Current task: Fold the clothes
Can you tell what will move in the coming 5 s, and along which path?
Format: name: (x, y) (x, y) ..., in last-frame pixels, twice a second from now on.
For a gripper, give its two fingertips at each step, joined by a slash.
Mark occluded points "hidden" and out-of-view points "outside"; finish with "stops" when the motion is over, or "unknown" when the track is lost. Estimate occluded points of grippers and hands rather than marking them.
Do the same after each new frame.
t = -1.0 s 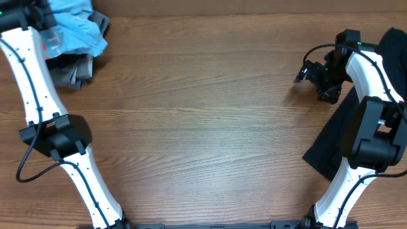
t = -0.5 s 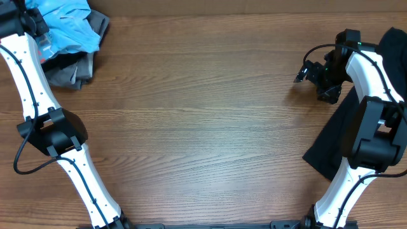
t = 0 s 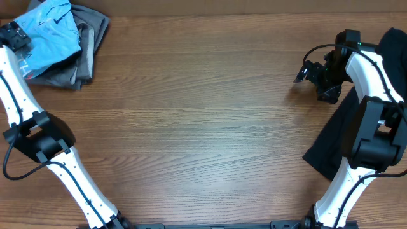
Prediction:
robot's left gripper: outside/(17, 38) (25, 25)/(32, 21) (63, 27)/(65, 25) (66, 24)/(74, 20) (31, 4)/outside (44, 24)/(77, 7) stops
robot's right gripper: (295, 82)/(318, 98) (295, 82)/(318, 98) (295, 82)/(318, 98) (295, 82)/(318, 98) (293, 71)/(314, 87) (293, 62)/(315, 77) (281, 70)/(313, 75) (296, 75)/(329, 84) (295, 97)/(327, 96) (284, 127)/(314, 123) (288, 130)/(317, 129)

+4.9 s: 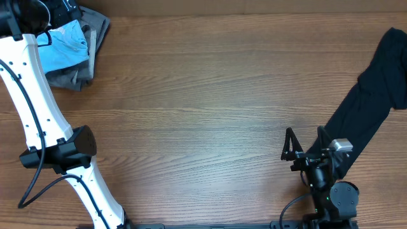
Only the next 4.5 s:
robot's left gripper: (44, 24)/(77, 7) (44, 24)/(77, 7) (44, 24)/(77, 7) (34, 28)/(69, 11) (32, 70)/(74, 53) (84, 103)/(123, 98) (97, 124)/(133, 122) (96, 135)/(132, 131) stops

